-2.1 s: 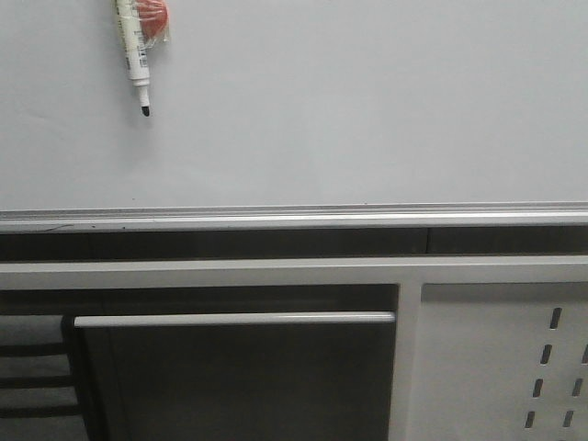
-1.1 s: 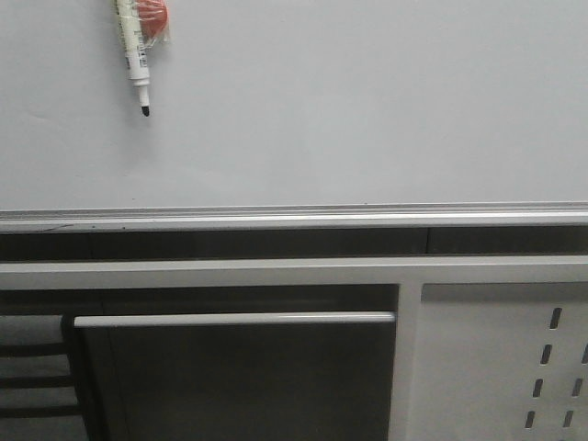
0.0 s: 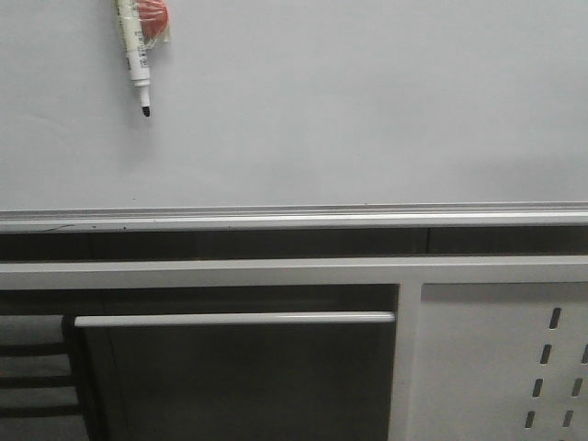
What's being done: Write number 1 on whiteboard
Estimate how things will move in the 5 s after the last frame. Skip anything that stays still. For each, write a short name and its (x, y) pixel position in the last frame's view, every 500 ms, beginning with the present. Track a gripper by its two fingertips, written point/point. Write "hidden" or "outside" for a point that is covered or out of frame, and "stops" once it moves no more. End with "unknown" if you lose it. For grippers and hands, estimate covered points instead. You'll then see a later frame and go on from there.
white marker with red magnet: (137, 39) (137, 39) (137, 39) (139, 38) (152, 38) (164, 37) (211, 73) (287, 138) (302, 140) (301, 145) (300, 147)
left gripper: outside outside outside (39, 15)/(31, 5) (95, 19)/(85, 12) (152, 23)/(139, 19) (222, 86)/(210, 78) (295, 195)/(286, 178) (310, 196)/(299, 180) (307, 200)/(297, 183) (306, 202)/(297, 185)
right gripper: outside outside outside outside outside outside outside (567, 7)/(559, 0) outside (338, 6)/(357, 32) (340, 7)/(359, 33)

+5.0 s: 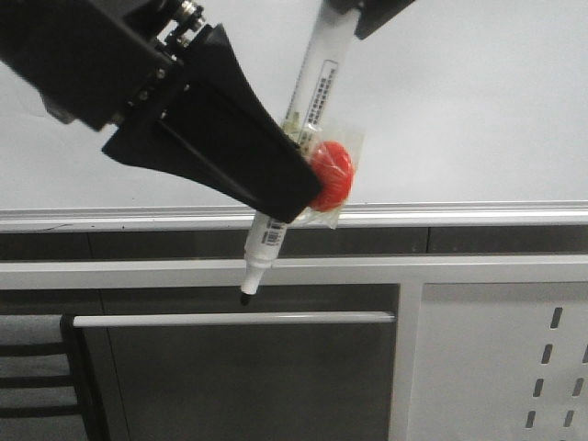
white marker with red magnet: (300, 147) (362, 106) (376, 55) (336, 17) (326, 19) (336, 47) (334, 60) (314, 48) (270, 68) (257, 74) (252, 71)
left gripper: (306, 202)/(297, 185) outside outside outside outside outside outside (77, 39)/(59, 29) (199, 47)/(179, 49) (256, 71)/(240, 67) (268, 80)/(251, 72)
right gripper: (340, 7)/(359, 33) outside outside outside outside outside (367, 8)/(382, 9) outside outside outside outside

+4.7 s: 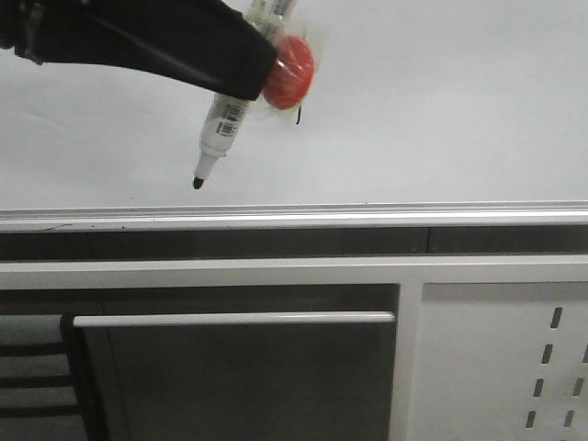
white marker with red magnet: (254, 74) (250, 69) (204, 39) (181, 39) (158, 39) (148, 39) stops
left gripper: (266, 78)/(251, 71) (268, 81)/(252, 73) (230, 29)/(213, 28) (204, 30)/(184, 29) (178, 31)/(155, 30) (180, 35)/(126, 35) outside outside outside outside outside

